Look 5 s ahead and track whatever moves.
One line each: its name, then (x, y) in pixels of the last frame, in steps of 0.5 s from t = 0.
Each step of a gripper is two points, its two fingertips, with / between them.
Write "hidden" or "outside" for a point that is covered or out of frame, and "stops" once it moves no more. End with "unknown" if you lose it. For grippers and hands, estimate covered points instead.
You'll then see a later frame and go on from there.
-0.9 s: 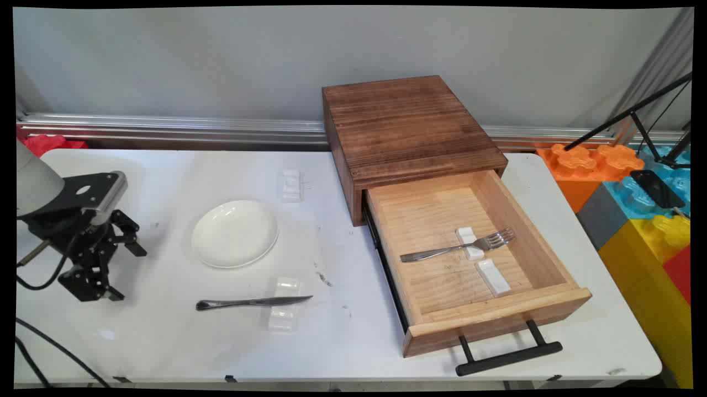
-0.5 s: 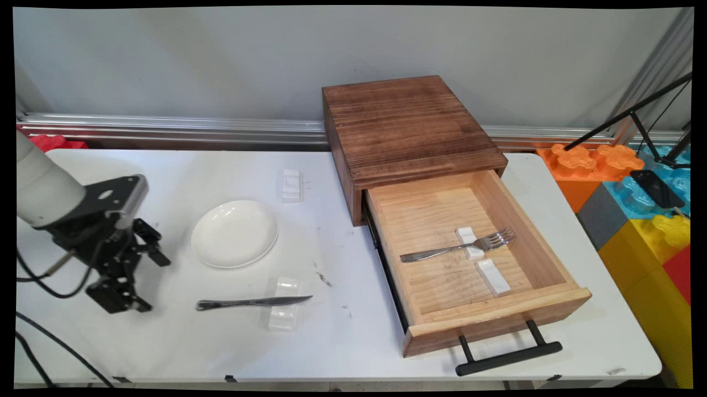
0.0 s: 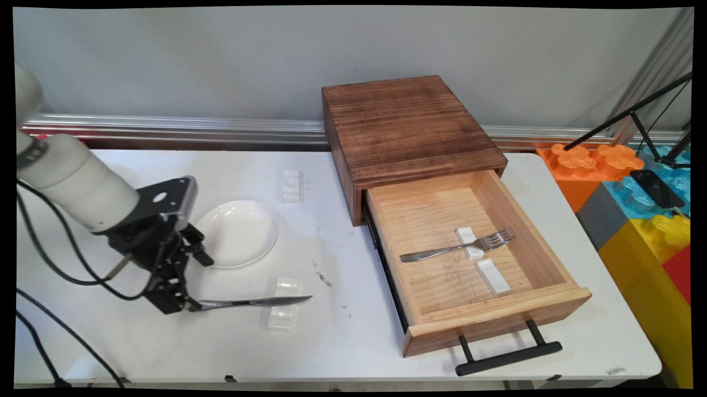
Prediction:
silver table knife: (254, 302) (254, 302) (254, 302) (254, 302) (254, 302) (258, 294) (260, 279) (271, 260) (298, 245) (350, 238) (407, 236)
black robot gripper: (211, 264)/(199, 308) (231, 268)/(221, 313) (242, 271)/(235, 316) (254, 273)/(246, 318) (260, 285)/(254, 309) (267, 290)/(265, 296) (269, 276)/(268, 281) (278, 256)/(277, 262) (303, 242)/(302, 249) (352, 235)/(353, 242) (409, 233)/(410, 240)

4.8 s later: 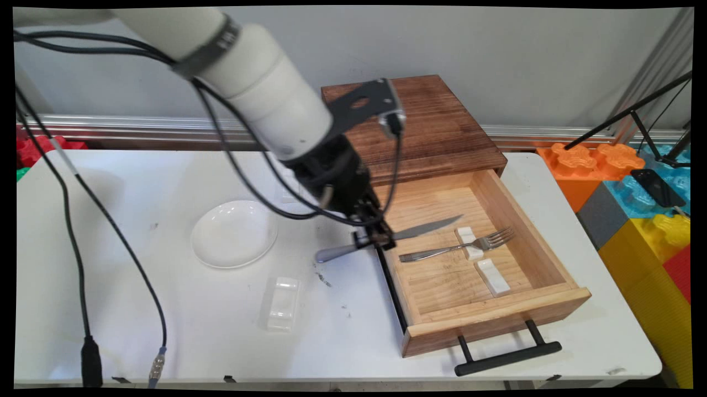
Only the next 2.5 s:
silver table knife: (389, 237) (435, 234) (461, 237) (484, 241) (481, 256) (474, 267)
black robot gripper: (390, 234)/(391, 241) (437, 231)/(439, 238) (461, 234)/(463, 242) (483, 238)/(485, 247) (480, 254)/(482, 263) (474, 264)/(476, 272)

